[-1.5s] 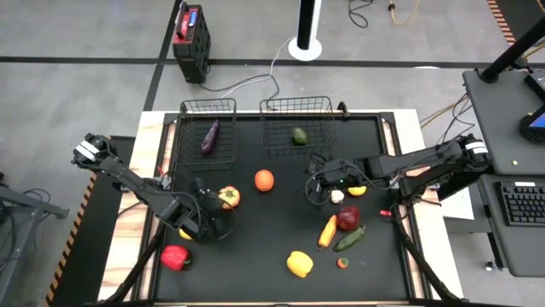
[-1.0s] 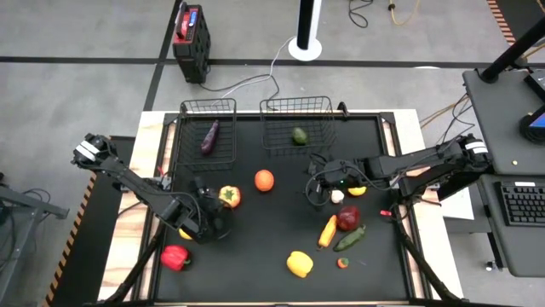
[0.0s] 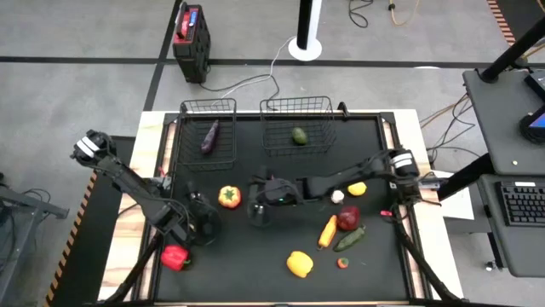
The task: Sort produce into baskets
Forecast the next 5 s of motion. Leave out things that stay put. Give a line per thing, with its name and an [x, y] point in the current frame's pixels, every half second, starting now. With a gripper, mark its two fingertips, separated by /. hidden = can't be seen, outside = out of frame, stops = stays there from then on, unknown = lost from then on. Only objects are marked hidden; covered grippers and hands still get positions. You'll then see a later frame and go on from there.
red-yellow tomato: [229, 197] [229, 197] [229, 197] [229, 197] [228, 195] [227, 197] [232, 196] [241, 188] [268, 135] [279, 123] [283, 122]
left gripper: [194, 209]/[204, 233] [194, 208]/[204, 232] [194, 208]/[205, 231] [194, 207]/[205, 231] [194, 206]/[206, 230] [194, 206]/[206, 230] [198, 200]/[210, 222] [203, 192]/[215, 213] [206, 186]/[218, 205] [209, 183]/[219, 200] [212, 181]/[220, 197]
right gripper: [251, 187]/[251, 207] [243, 187]/[242, 207] [234, 187]/[232, 207] [229, 188]/[227, 206] [228, 187]/[227, 205] [227, 188]/[226, 206] [231, 187]/[230, 206] [238, 179]/[239, 198] [265, 126]/[268, 145] [276, 115]/[278, 133] [280, 115]/[283, 132]

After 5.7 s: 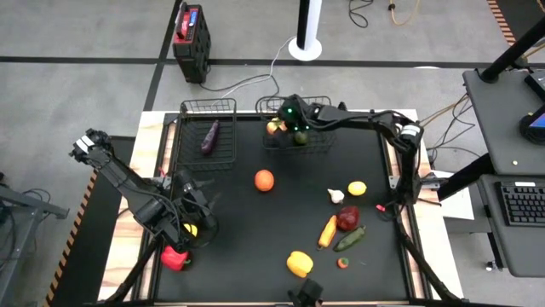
left gripper: [214, 180]/[221, 195] [214, 180]/[221, 195] [214, 180]/[221, 195] [214, 180]/[221, 196] [213, 182]/[220, 199] [206, 193]/[212, 214] [193, 212]/[197, 234] [187, 217]/[192, 240] [185, 219]/[192, 241] stops
right gripper: [274, 119]/[277, 137] [273, 121]/[276, 139] [273, 120]/[276, 139] [275, 120]/[278, 142] [282, 125]/[284, 147] [296, 147]/[296, 169] [303, 167]/[303, 188] [304, 172]/[305, 193] stops

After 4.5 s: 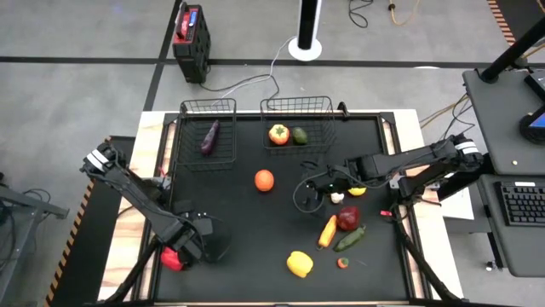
yellow lemon: hidden hidden hidden hidden [254, 214] [275, 202] [281, 200] [285, 201] [286, 198] [290, 177] [300, 139]
left gripper: [185, 221]/[192, 240] [185, 223]/[191, 238] [192, 221]/[197, 236] [213, 216]/[216, 231] [253, 206]/[253, 223] [273, 194]/[277, 210] [280, 192]/[284, 208] [284, 193]/[286, 209] [282, 192]/[285, 211] [268, 191]/[271, 210] [238, 184]/[239, 204]
right gripper: [304, 174]/[305, 195] [304, 174]/[305, 195] [302, 176]/[303, 198] [297, 182]/[300, 207] [290, 193]/[295, 223] [285, 188]/[293, 218] [285, 188]/[293, 217] [285, 188]/[293, 216] [286, 191]/[289, 206] [290, 170]/[291, 184] [298, 132]/[300, 146]

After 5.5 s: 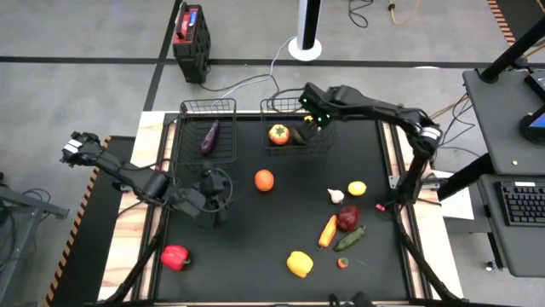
left gripper: [216, 189]/[218, 211] [214, 190]/[216, 212] [213, 191]/[215, 212] [213, 191]/[215, 212] [213, 191]/[216, 213] [214, 192]/[217, 213] [217, 197]/[220, 219] [215, 205]/[219, 226] [208, 205]/[212, 226] [199, 201]/[208, 223] [200, 202]/[210, 223]
right gripper: [307, 114]/[310, 128] [310, 114]/[312, 127] [311, 113]/[313, 127] [313, 113]/[310, 129] [315, 112]/[307, 131] [314, 109]/[307, 129] [317, 126]/[312, 148] [327, 158]/[322, 180] [335, 179]/[330, 200] [337, 185]/[333, 205] [337, 187]/[332, 205]

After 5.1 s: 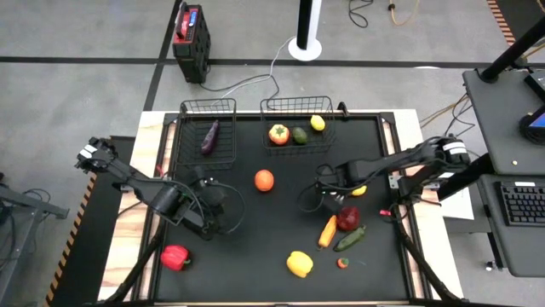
white garlic bulb: hidden hidden hidden hidden [270, 214] [266, 215] [266, 215] [261, 208] [255, 197] hidden hidden
left gripper: [200, 202]/[210, 223] [202, 202]/[212, 223] [208, 203]/[216, 224] [232, 207]/[237, 225] [250, 207]/[252, 223] [258, 202]/[260, 219] [262, 210]/[263, 218] [258, 204]/[259, 208] [242, 182]/[244, 187] [223, 160]/[224, 165] [208, 142]/[210, 147]
right gripper: [337, 188]/[332, 206] [337, 191]/[334, 202] [333, 190]/[330, 201] [295, 201]/[294, 213] [271, 208]/[271, 220] [267, 208]/[267, 221] [268, 207]/[268, 222] [267, 200]/[268, 221] [264, 192]/[266, 216] [263, 188]/[265, 212] [263, 185]/[265, 209]

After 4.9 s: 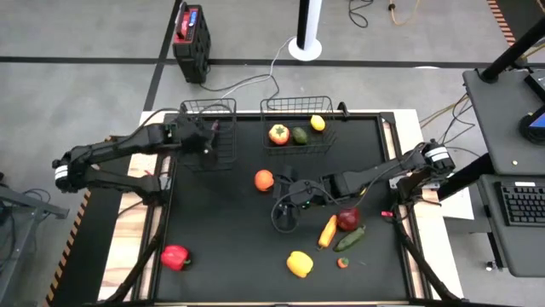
left gripper: [207, 142]/[209, 148] [213, 142]/[215, 147] [218, 136]/[221, 141] [219, 136]/[222, 141] [218, 134]/[223, 143] [217, 132]/[223, 147] [215, 134]/[222, 154] [211, 154]/[216, 176] [215, 176]/[217, 198] [215, 183]/[217, 204] [215, 188]/[217, 210]
right gripper: [263, 185]/[265, 209] [263, 185]/[265, 209] [263, 185]/[265, 209] [263, 185]/[265, 209] [263, 185]/[265, 209] [264, 185]/[265, 209] [264, 185]/[266, 209] [267, 186]/[269, 210] [285, 191]/[285, 213] [309, 197]/[308, 218] [329, 201]/[327, 223]

